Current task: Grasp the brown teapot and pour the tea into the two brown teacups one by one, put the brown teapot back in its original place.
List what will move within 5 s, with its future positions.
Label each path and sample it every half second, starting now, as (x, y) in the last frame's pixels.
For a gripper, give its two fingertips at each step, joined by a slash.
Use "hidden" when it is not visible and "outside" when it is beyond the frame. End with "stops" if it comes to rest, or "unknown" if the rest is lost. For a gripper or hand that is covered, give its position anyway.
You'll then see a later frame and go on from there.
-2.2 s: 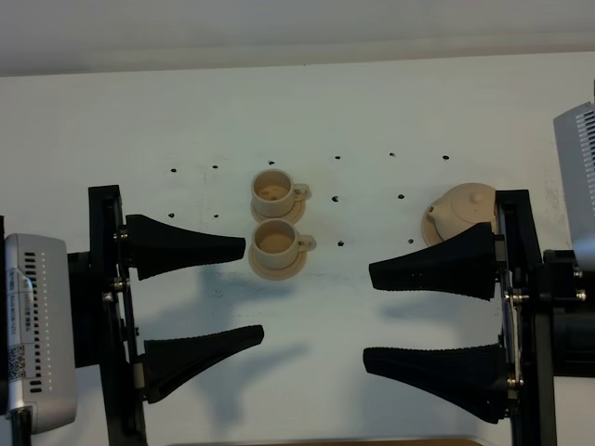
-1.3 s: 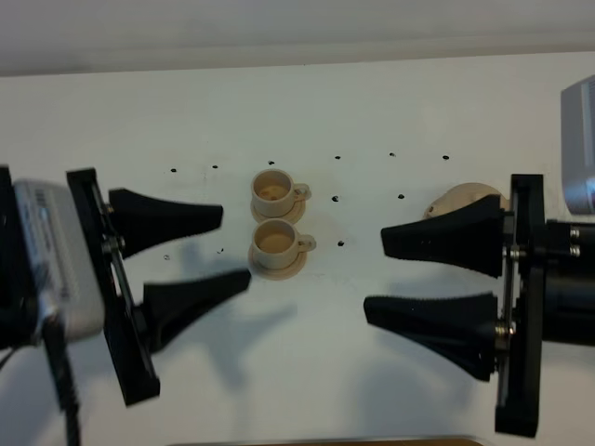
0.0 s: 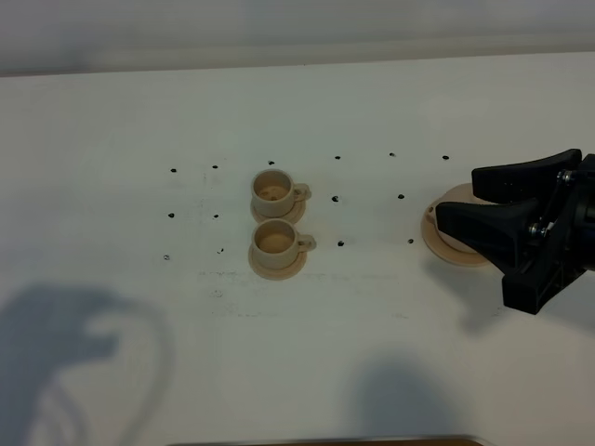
right gripper: (473, 182)/(437, 216) (475, 185)/(441, 217) (475, 187)/(441, 220) (464, 195)/(431, 226) (463, 193)/(429, 220) (459, 161)/(423, 180) (453, 136)/(431, 152) (481, 139)/(462, 159) (517, 145)/(497, 172) (545, 149)/(527, 180) (566, 169)/(555, 197)

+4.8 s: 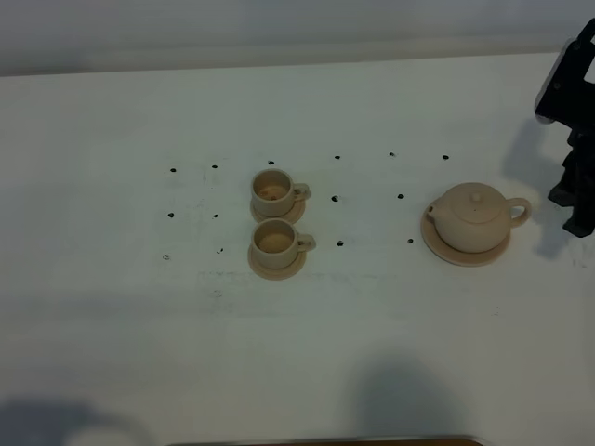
right gripper: (564, 166)/(550, 196) (567, 172)/(559, 199) (553, 177)/(549, 202) (539, 181)/(539, 205) (531, 185)/(531, 209) (523, 188)/(522, 212) (515, 191)/(514, 216) (515, 198)/(514, 216) (516, 204)/(515, 216) (515, 208)/(514, 215) (512, 203)/(511, 210)

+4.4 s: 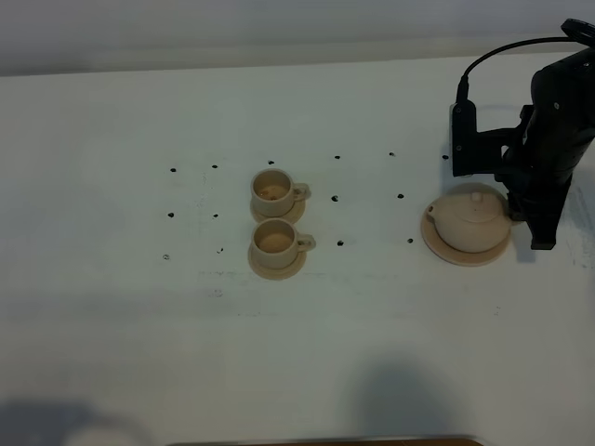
brown teapot: (475, 217) (471, 210) (468, 203) (464, 195) (429, 172) (387, 159) (350, 155) (327, 145) (313, 164) (315, 157) (318, 150)
right gripper: (516, 209)/(515, 216) (513, 204)/(511, 211) (509, 198)/(508, 206) (506, 192)/(504, 199) (473, 172)/(470, 179) (430, 161)/(428, 168) (393, 158)/(390, 166) (369, 150)/(366, 157) (354, 166)/(352, 173) (357, 157)/(355, 164) (360, 147)/(359, 154)

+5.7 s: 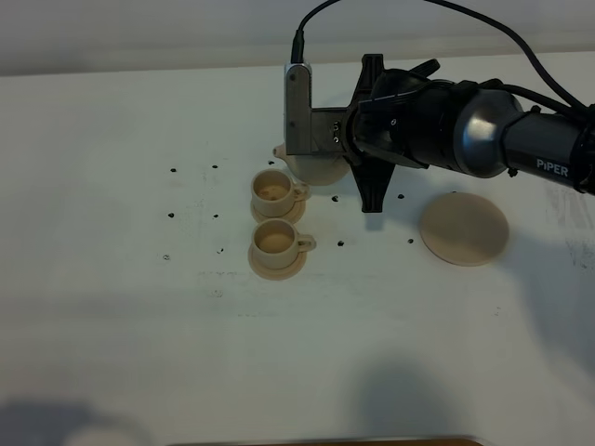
brown teapot: (319, 151) (322, 159) (318, 156) (317, 151) (315, 146) (312, 141) (307, 140) (306, 145) (305, 141) stops
right gripper: (361, 144)/(361, 151) (362, 149)/(363, 156) (357, 145)/(358, 152) (355, 139)/(356, 147) (352, 133)/(354, 140) (348, 126)/(350, 133) (342, 124)/(345, 130) (338, 127)/(342, 134) (336, 121)/(339, 128) stops

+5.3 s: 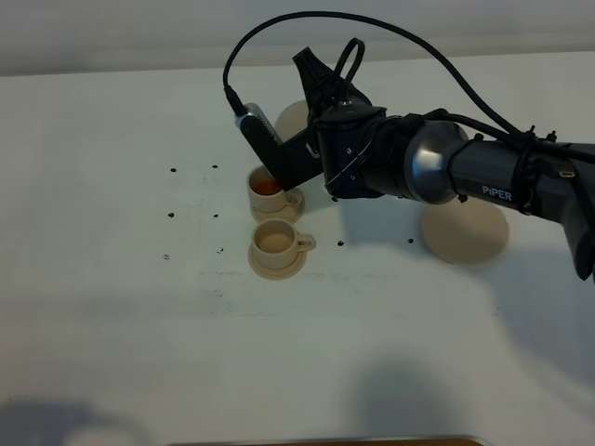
brown teapot: (306, 137) (306, 136) (305, 136) (304, 136) (302, 133) (300, 129) stops
right gripper: (334, 117)/(338, 123) (333, 116)/(338, 122) (332, 116)/(337, 122) (331, 116)/(336, 122) (329, 112)/(334, 118) stops

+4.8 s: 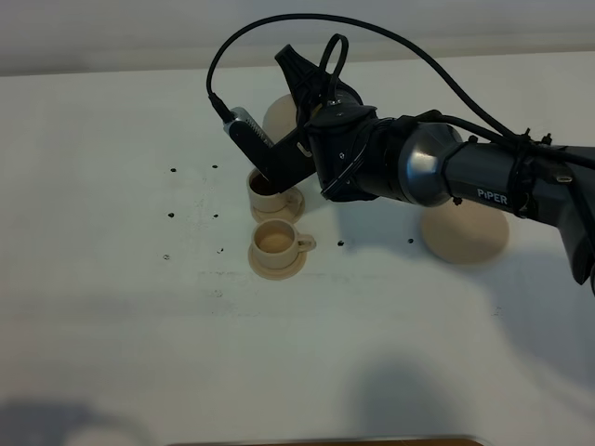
brown teapot: (296, 129) (297, 129) (308, 131) (318, 133) (327, 141) (332, 165) (338, 184) (345, 196) (350, 206) (346, 206) (342, 205)
right gripper: (323, 110)/(327, 115) (329, 113)/(332, 119) (342, 125)/(343, 131) (356, 137)/(354, 143) (367, 152)/(362, 158) (370, 174)/(366, 179) (377, 191)/(372, 196) (387, 203)/(383, 209) (393, 210)/(390, 217) (387, 204)/(386, 211) (383, 199)/(383, 206)

